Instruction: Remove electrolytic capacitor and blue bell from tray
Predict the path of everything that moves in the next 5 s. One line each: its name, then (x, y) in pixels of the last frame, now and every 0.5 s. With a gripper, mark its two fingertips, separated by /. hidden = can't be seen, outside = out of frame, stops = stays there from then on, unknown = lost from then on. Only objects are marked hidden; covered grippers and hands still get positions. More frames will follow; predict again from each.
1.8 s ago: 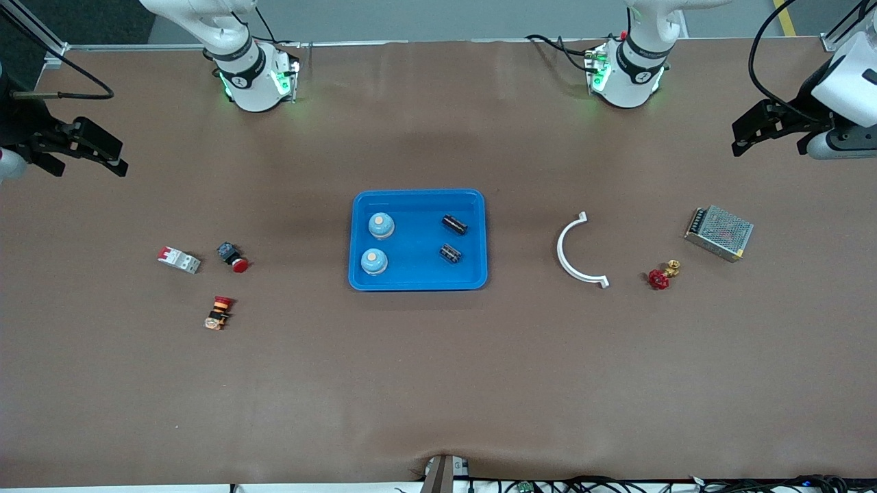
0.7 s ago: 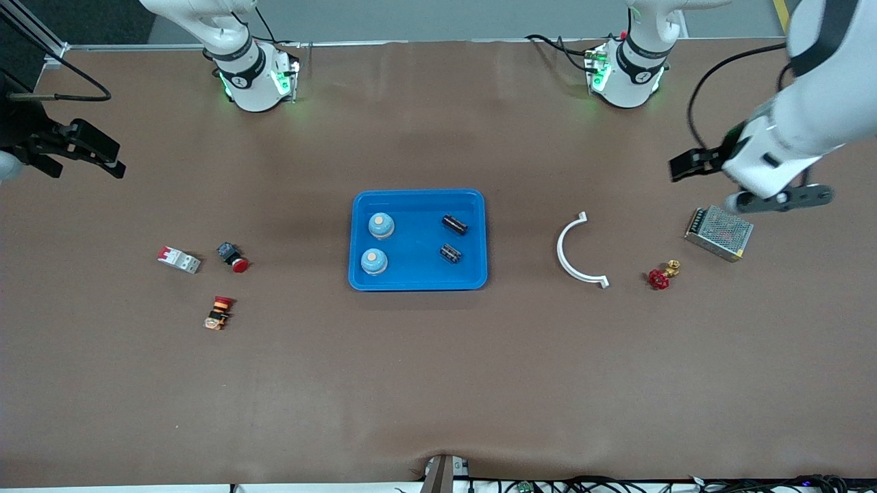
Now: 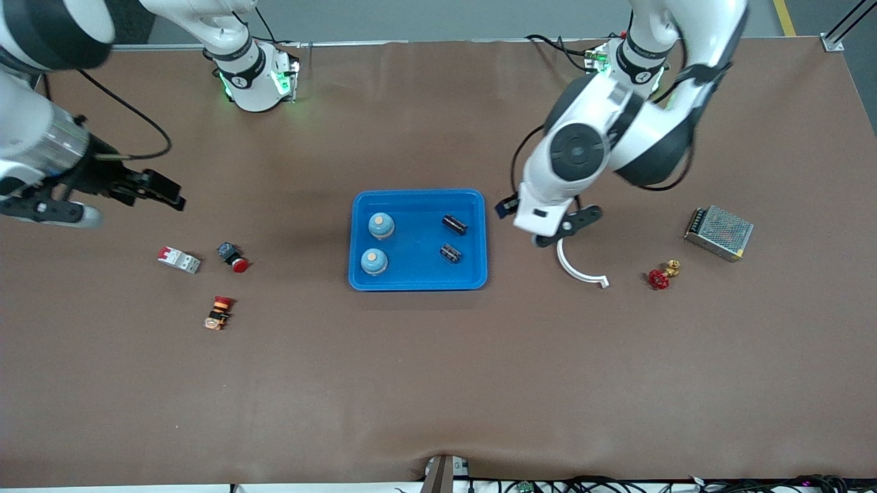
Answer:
light blue bell: (374, 262) (374, 262) (374, 262) (374, 262) (374, 262) (374, 262) (374, 262) (374, 262) (376, 263) (376, 265) (355, 271)
dark brown cylindrical capacitor: (454, 225) (454, 225) hidden hidden hidden hidden hidden hidden hidden (599, 249) hidden
robot's left gripper: (508, 210)/(546, 190) (462, 225)/(485, 202) (451, 234)/(465, 213) (449, 229)/(456, 220) (457, 231)/(463, 222) (511, 231)/(519, 221) (583, 237)/(593, 228) (618, 241)/(628, 233) (607, 250)/(616, 242) (596, 253)/(604, 245) (584, 261)/(607, 238)
robot's right gripper: (138, 202)/(183, 206) (239, 210)/(279, 218) (298, 223)/(334, 233) (327, 234)/(359, 247) (344, 245)/(376, 257) (351, 252)/(382, 264) (355, 256)/(386, 268) (362, 257)/(392, 270) (369, 257)/(393, 268) (371, 258)/(392, 268) (368, 249)/(391, 259)

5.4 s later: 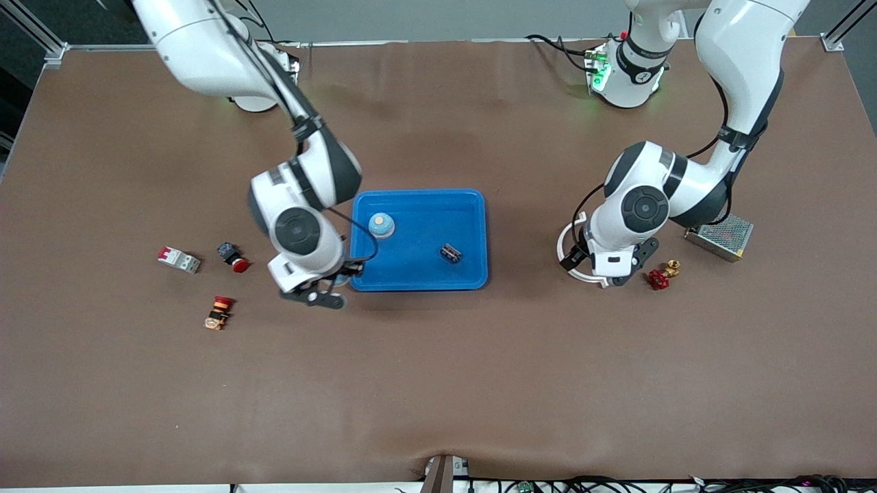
light blue bell: (340, 275) (253, 306) (206, 317) (188, 315) (179, 311) (173, 309) stops
robot's left gripper: (568, 260)/(593, 234) (529, 256)/(551, 227) (478, 255)/(498, 225) (442, 256)/(460, 227) (442, 259)/(458, 230) (447, 253)/(454, 241) (452, 264)/(457, 253) (511, 271)/(518, 259) (588, 263)/(596, 252) (631, 250)/(640, 240) (632, 246)/(641, 236)
robot's right gripper: (326, 266)/(351, 271) (237, 305)/(264, 302) (183, 317)/(209, 311) (177, 316)/(201, 309) (162, 312)/(186, 303) (161, 312)/(185, 303) (152, 312)/(181, 301) (159, 292)/(193, 289) (225, 270)/(261, 279) (301, 244)/(334, 258) (330, 227)/(363, 242)

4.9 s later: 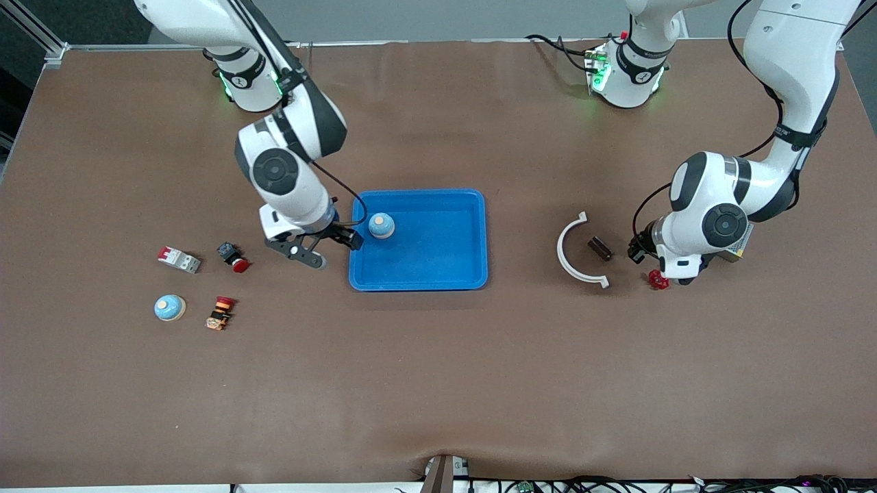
light blue bell: (381, 226) (381, 226) (381, 226) (382, 227) (382, 227) (382, 227) (370, 228) (349, 230) (305, 225) (252, 211) (204, 203)
robot's left gripper: (633, 246)/(641, 237) (627, 244)/(635, 235) (624, 255)/(646, 230) (632, 269)/(660, 241) (640, 278)/(675, 251) (664, 265)/(708, 245) (685, 233)/(741, 221) (728, 190)/(787, 183) (746, 169)/(807, 164) (745, 159)/(807, 154) (744, 157)/(806, 153)
robot's right gripper: (320, 230)/(354, 245) (345, 228)/(376, 243) (359, 224)/(389, 238) (366, 222)/(395, 235) (368, 223)/(395, 235) (373, 226)/(392, 235) (370, 224)/(390, 234) (329, 229)/(353, 237) (290, 228)/(315, 231) (238, 215)/(264, 214) (187, 207)/(213, 203)

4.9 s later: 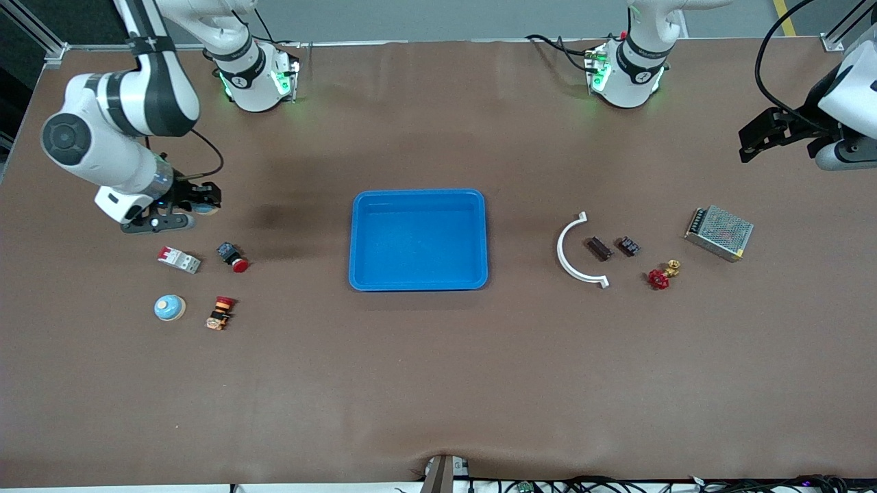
light blue bell: (204, 203) (207, 201) (191, 209) (190, 221) (195, 223) stops
robot's right gripper: (192, 207)/(217, 204) (194, 205)/(218, 202) (173, 213)/(197, 208) (180, 227)/(203, 223) (183, 228)/(205, 223) (186, 229)/(208, 224) (181, 229)/(211, 222) (176, 228)/(209, 220) (154, 231)/(190, 223) (151, 242)/(192, 236) (142, 236)/(186, 232)

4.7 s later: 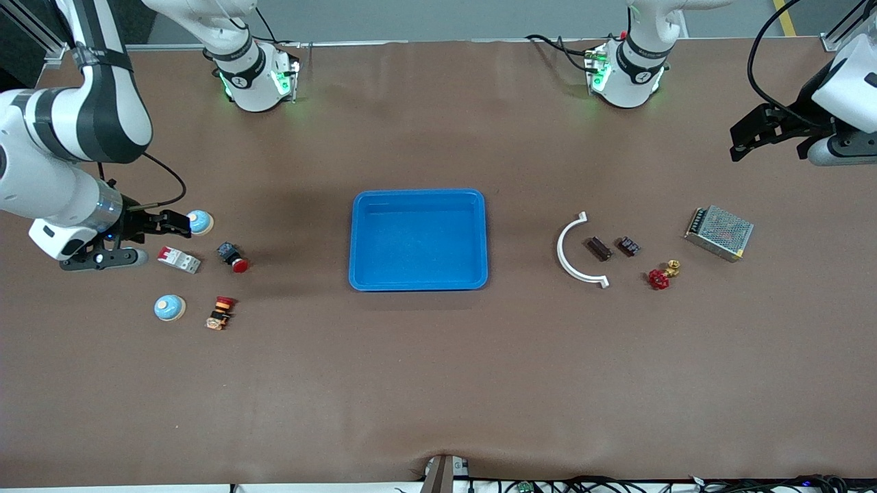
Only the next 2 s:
robot's right gripper: (145, 239)/(188, 234) (129, 233)/(174, 229) (80, 219)/(133, 215) (53, 198)/(107, 203) (47, 186)/(100, 192)

